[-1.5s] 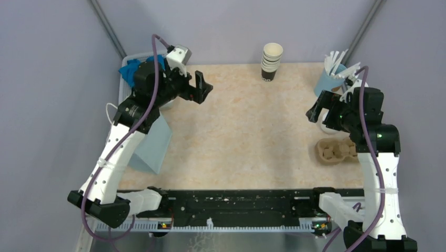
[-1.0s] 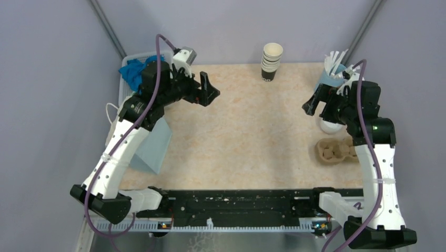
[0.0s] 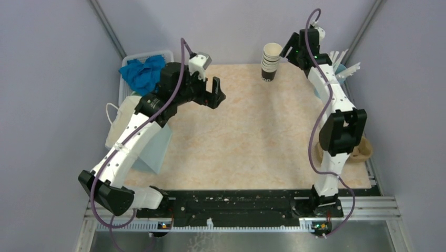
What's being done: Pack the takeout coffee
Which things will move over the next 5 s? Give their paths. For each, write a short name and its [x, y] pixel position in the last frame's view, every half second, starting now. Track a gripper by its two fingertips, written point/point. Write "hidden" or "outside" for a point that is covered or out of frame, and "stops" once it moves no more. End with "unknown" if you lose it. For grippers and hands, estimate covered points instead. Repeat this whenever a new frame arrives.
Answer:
black paper coffee cup: [271, 56] [271, 56] [271, 56] [271, 56] [271, 56] [271, 55] [271, 54] [271, 55] [265, 79] [264, 102] [263, 125]
robot's left gripper: [206, 88]/[224, 96] [207, 91]/[225, 100] [206, 91]/[224, 100] [206, 91]/[224, 100] [206, 90]/[224, 100] [207, 91]/[224, 101] [208, 91]/[225, 101] [208, 91]/[225, 101] [210, 92]/[227, 102] [213, 94]/[230, 105] [214, 94]/[231, 105]
robot's right gripper: [283, 53]/[296, 61] [280, 48]/[288, 52] [280, 44]/[285, 46] [279, 50]/[282, 51] [281, 50]/[281, 50] [280, 50]/[280, 50] [283, 46]/[283, 46] [288, 32]/[288, 33] [273, 82]/[274, 82] [267, 121]/[267, 121] [266, 130]/[267, 130]

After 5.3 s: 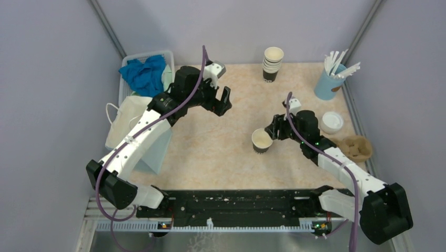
robot's right gripper: [266, 128]/[274, 126] [313, 107]/[325, 112] [320, 117]/[326, 119] [322, 119]/[325, 120] [325, 119]/[325, 119] [326, 106]/[327, 106] [321, 105]/[329, 108] [321, 113]/[328, 115] [323, 116]/[326, 117] stops

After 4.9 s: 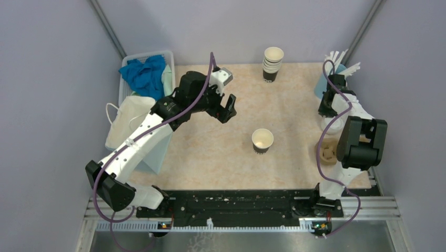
white plastic lid: [332, 122] [332, 122] [332, 122] [333, 120] [318, 108] [280, 96] [260, 94] [258, 95] [256, 97] stops
robot's left gripper: [220, 100]/[236, 113] [220, 100]/[236, 113] [220, 100]/[236, 113] [221, 100]/[236, 113] [223, 102]/[238, 114] [240, 88]/[255, 92] [243, 106]/[253, 96] [248, 101]/[255, 89] stops
robot's right gripper: [324, 116]/[326, 117] [325, 116]/[326, 117] [325, 116]/[326, 116] [327, 114]/[327, 114] [319, 104]/[320, 104] [270, 89]/[270, 89] [266, 91]/[266, 91] [265, 91]/[265, 91] [263, 92]/[263, 92] stops

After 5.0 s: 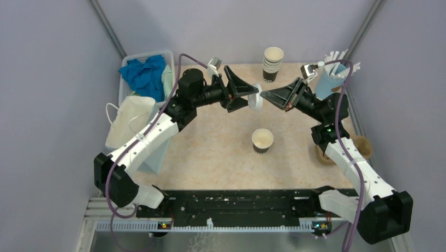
white plastic lid: [255, 97] [262, 107] [268, 116] [263, 134] [262, 135] [262, 136] [261, 137] [262, 137] [263, 137] [267, 137] [269, 138]
robot's left gripper: [251, 102]/[258, 89] [250, 103]/[257, 92] [255, 105]/[268, 101] [258, 128]/[273, 133] [254, 128]/[270, 135] stops
robot's right gripper: [261, 92]/[261, 92] [260, 95]/[260, 95] [292, 98]/[303, 101] [319, 126]/[339, 129] [316, 132]/[336, 134] [312, 133]/[331, 136] [310, 133]/[329, 137] [309, 134]/[327, 137] [308, 133]/[326, 136] [307, 133]/[325, 137] [291, 129]/[308, 134]

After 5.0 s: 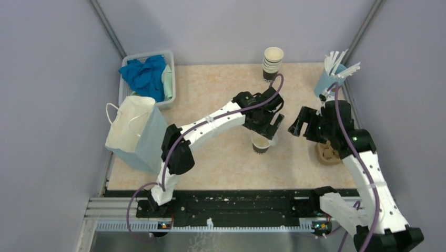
white plastic lid: [269, 138] [283, 137] [288, 136] [287, 134] [284, 119] [273, 116] [270, 117] [261, 102] [252, 86] [248, 80] [248, 81]
robot's left gripper: [251, 129]/[269, 137] [240, 126]/[259, 133] [239, 127]/[257, 133] [237, 123]/[253, 127] [251, 115]/[261, 117] [257, 110]/[263, 111] [258, 114]/[261, 114] [259, 115]/[259, 115] [248, 90]/[248, 90] [245, 84]/[245, 84] [246, 85]/[246, 85]
robot's right gripper: [290, 129]/[307, 133] [286, 132]/[298, 136] [298, 137]/[305, 139] [296, 135]/[298, 135] [297, 120]/[297, 120] [286, 113]/[286, 113] [282, 115]/[282, 115] [275, 112]/[285, 112] [263, 90]/[271, 90] [254, 82]/[252, 80] [248, 81]/[246, 79]

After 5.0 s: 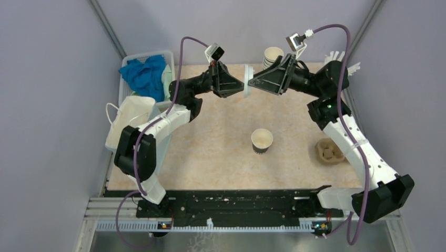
white plastic lid: [248, 81] [248, 81] [248, 81] [249, 81] [249, 81] [248, 81] [249, 85] [260, 112] [263, 133] [263, 138] [262, 138]
robot's left gripper: [246, 85]/[246, 85] [247, 85]/[247, 85] [247, 85]/[247, 85] [247, 85]/[247, 85] [247, 85]/[247, 85] [247, 85]/[247, 85] [248, 91]/[245, 87] [235, 111]/[240, 104] [229, 127]/[236, 120] [227, 130]/[235, 124] [226, 132]/[234, 126]
robot's right gripper: [248, 81]/[246, 79] [247, 82]/[247, 79] [249, 83]/[249, 79] [251, 83]/[251, 79] [249, 82]/[250, 79] [248, 81]/[249, 78] [248, 81]/[249, 79] [261, 114]/[274, 112] [258, 138]/[273, 133] stops

